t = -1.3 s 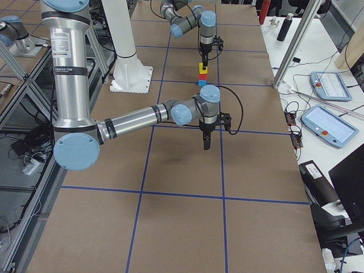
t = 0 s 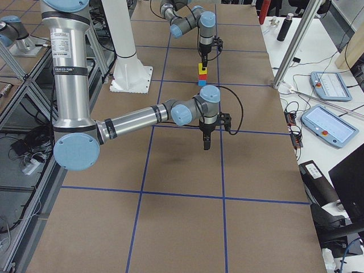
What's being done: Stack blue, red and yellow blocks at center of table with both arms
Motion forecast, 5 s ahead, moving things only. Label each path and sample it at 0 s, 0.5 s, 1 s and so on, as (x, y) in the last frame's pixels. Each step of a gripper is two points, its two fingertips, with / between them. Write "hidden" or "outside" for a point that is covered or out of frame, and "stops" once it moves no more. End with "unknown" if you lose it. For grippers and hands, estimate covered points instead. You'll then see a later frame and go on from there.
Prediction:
robot's left gripper: (203, 65)/(204, 69) (203, 65)/(204, 70) (203, 65)/(204, 70) (203, 64)/(204, 70) (203, 61)/(204, 69) (200, 46)/(199, 54) (203, 22)/(200, 29) (206, 9)/(203, 14) (205, 4)/(202, 8) (205, 1)/(203, 4) outside/(204, 4)
robot's right gripper: (205, 135)/(206, 149) (205, 135)/(206, 149) (205, 135)/(206, 149) (205, 135)/(206, 149) (205, 135)/(206, 149) (205, 137)/(206, 151) (205, 141)/(206, 156) (202, 144)/(202, 161) (202, 146)/(202, 163) (203, 147)/(203, 164) (206, 148)/(206, 166)

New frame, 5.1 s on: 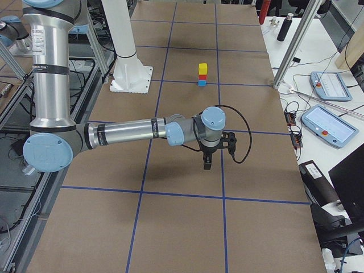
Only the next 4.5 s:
robot's right gripper: (206, 149)/(206, 167) (206, 158)/(207, 176) (209, 158)/(211, 176) (208, 158)/(210, 176) (207, 159)/(209, 177) (201, 155)/(203, 174) (200, 157)/(201, 175) (201, 161)/(202, 179) stops

